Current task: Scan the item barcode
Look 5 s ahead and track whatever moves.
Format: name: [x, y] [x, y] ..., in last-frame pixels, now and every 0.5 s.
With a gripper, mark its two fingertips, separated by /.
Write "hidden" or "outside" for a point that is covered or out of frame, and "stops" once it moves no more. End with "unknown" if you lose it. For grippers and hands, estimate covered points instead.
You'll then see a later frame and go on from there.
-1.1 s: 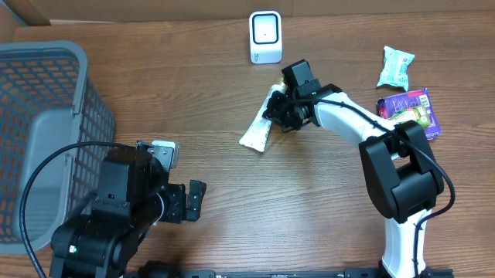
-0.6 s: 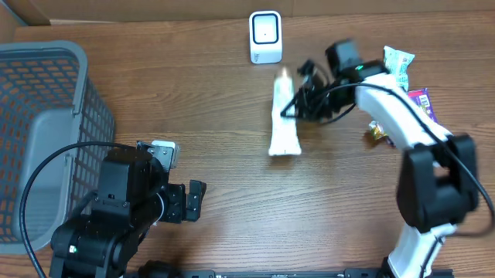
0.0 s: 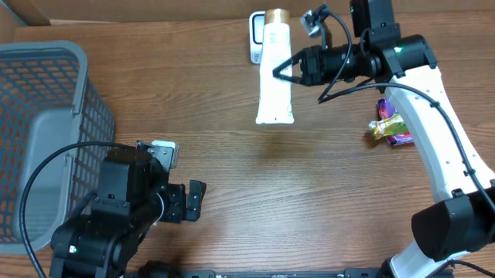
white tube with gold cap: [275, 69] [298, 32] [289, 19] [283, 15] [282, 22] [287, 45] [320, 59] [353, 73] [385, 86] [386, 88] [387, 89]
robot's right gripper: [276, 73]/[277, 73] [304, 23]/[306, 23] [299, 8]/[301, 7] [287, 20]/[288, 19] [288, 25]/[288, 24] [287, 47]/[287, 46] [283, 59]/[284, 58] [373, 66]/[374, 67] [392, 70]/[395, 75] [395, 25]/[421, 50] [401, 105]/[434, 120]

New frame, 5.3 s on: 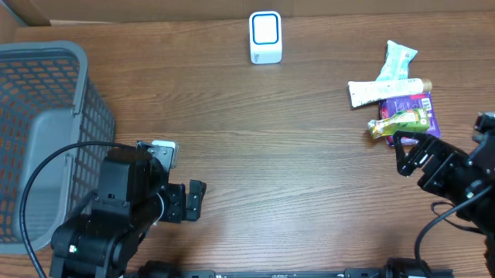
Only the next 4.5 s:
robot's left gripper: [157, 183]/[202, 188] [157, 183]/[202, 188] [157, 183]/[202, 188] [157, 183]/[202, 188] [157, 183]/[202, 188] [151, 161]/[197, 167] [143, 143]/[191, 154] [155, 159]/[196, 170] stops
robot's right gripper: [396, 134]/[434, 150] [387, 128]/[438, 116] [358, 157]/[401, 144] [354, 164]/[394, 152] stops

